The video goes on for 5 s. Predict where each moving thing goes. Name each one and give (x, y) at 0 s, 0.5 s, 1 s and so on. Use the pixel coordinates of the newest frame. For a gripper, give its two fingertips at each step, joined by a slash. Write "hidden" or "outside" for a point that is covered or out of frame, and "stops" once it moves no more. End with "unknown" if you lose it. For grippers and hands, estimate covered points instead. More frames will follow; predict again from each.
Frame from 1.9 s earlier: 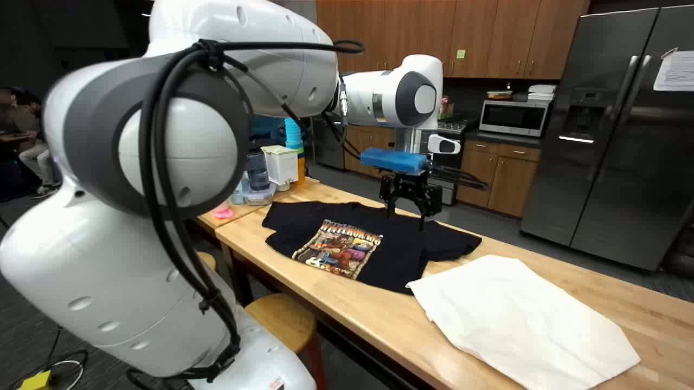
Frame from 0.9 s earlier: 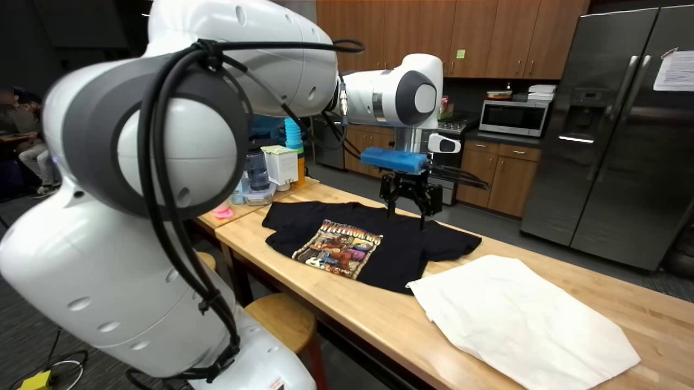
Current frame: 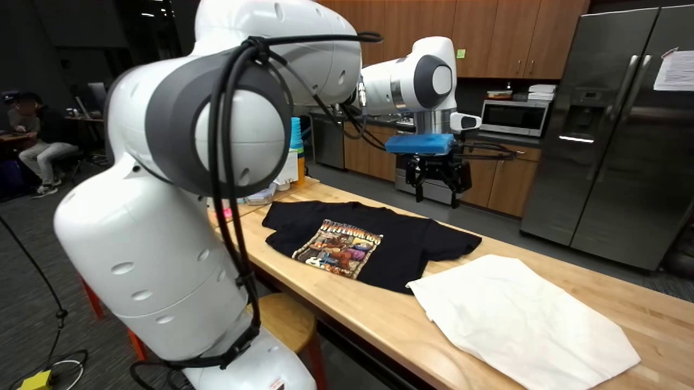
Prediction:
gripper: (456, 210)/(423, 204) (472, 203)/(438, 200) (480, 208)/(447, 205) (485, 217)/(452, 213) (483, 227)/(451, 219) (481, 233)/(451, 224) (480, 235)/(450, 227) (481, 240)/(452, 232) (482, 244)/(454, 236) (478, 248)/(452, 239) (473, 256)/(448, 245)

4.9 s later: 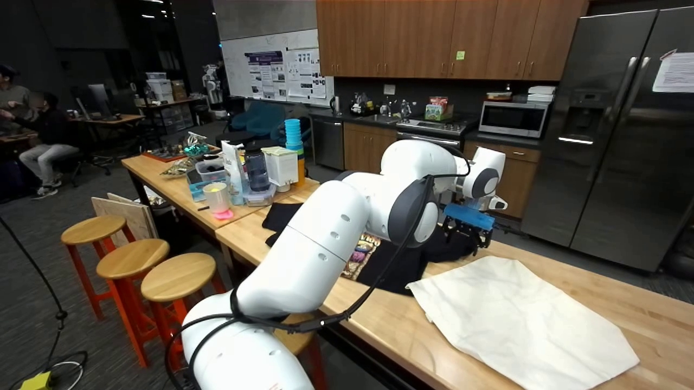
black printed T-shirt: (367, 244) (367, 244) (367, 244) (367, 240) (368, 237) (361, 237) (354, 237) (348, 238) stops
white cloth bag: (522, 321) (522, 321) (522, 321) (529, 322) (536, 324) stops
gripper: (474, 255)/(449, 244) (462, 256)/(447, 248) (456, 249)/(455, 248) (461, 221)/(460, 220) (428, 187)/(427, 186) (373, 171)/(371, 170) (336, 188)/(335, 187) (321, 203)/(312, 199) (314, 191)/(293, 186) (327, 182)/(304, 181) (333, 169)/(313, 172)

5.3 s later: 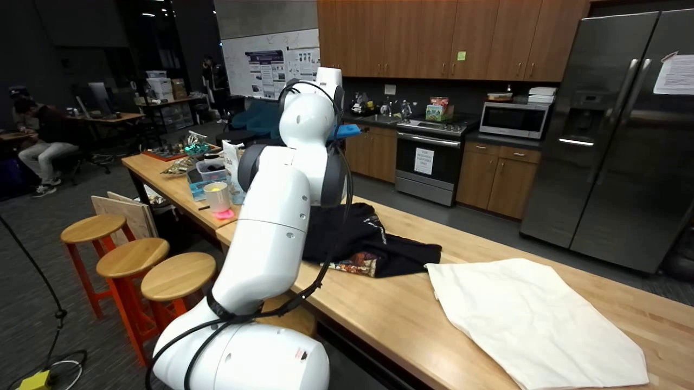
gripper: (337, 160)/(317, 164) (390, 137)/(366, 142) (416, 168)/(390, 167) (367, 185)/(343, 182) (336, 193)/(314, 190) (322, 203)/(300, 203) (321, 205)/(301, 209) (320, 209)/(301, 215) (311, 208)/(292, 213) (309, 214)/(289, 217) (303, 215)/(283, 216)

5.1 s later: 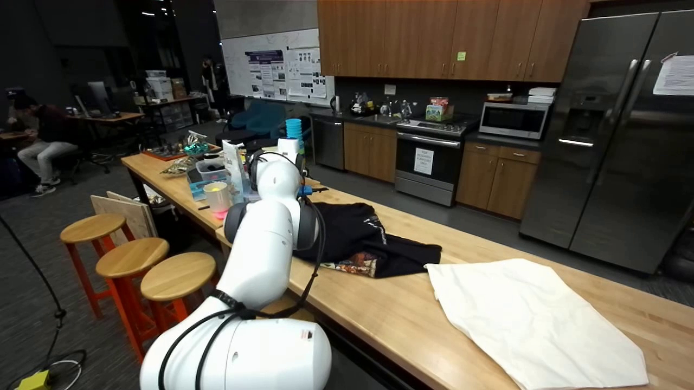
black printed T-shirt: (344, 239) (344, 239) (344, 239) (344, 239) (344, 239) (344, 239) (347, 236) (359, 229) (375, 222) (379, 227) (380, 228)
gripper: (300, 214)/(281, 215) (296, 215)/(276, 217) (297, 217)/(277, 219) (295, 218)/(286, 218) (291, 218)/(291, 218) (291, 217)/(291, 217) (307, 196)/(306, 197) (336, 163)/(336, 163) (379, 155)/(378, 155) (393, 168)/(392, 168) (378, 172)/(378, 173)

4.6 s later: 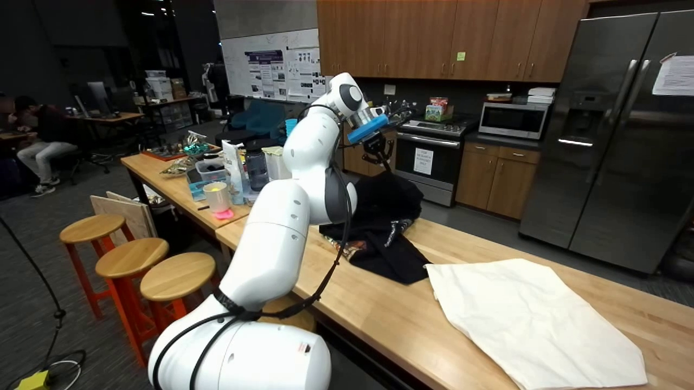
black printed T-shirt: (380, 227) (380, 229) (380, 233) (381, 242) stops
gripper: (390, 169)/(390, 169) (377, 174)/(376, 174) (374, 181)/(373, 181) (374, 183)/(368, 185) (377, 169)/(357, 174) (350, 149)/(324, 154) (314, 157)/(288, 158) (336, 154)/(312, 158) (363, 140)/(339, 150) (394, 148)/(371, 160) (413, 160)/(391, 172)

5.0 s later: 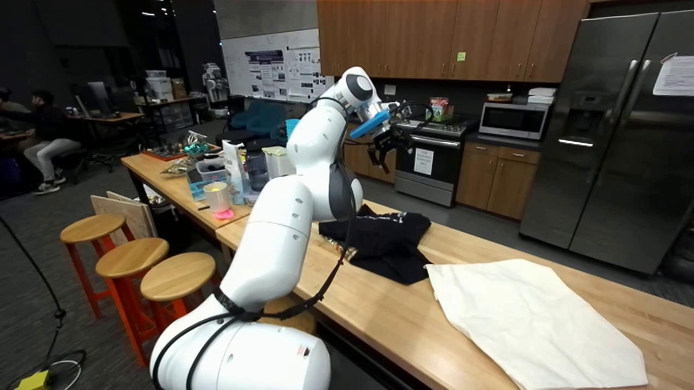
gripper: (413, 160)/(391, 172) (427, 168)/(406, 178) (435, 178)/(417, 183) (440, 185)/(427, 186) (447, 187)/(439, 188) (452, 188)/(444, 188) (424, 181)/(410, 179) (356, 176)/(341, 175) (335, 170)/(314, 171) (335, 148)/(309, 153) (342, 121)/(316, 131)

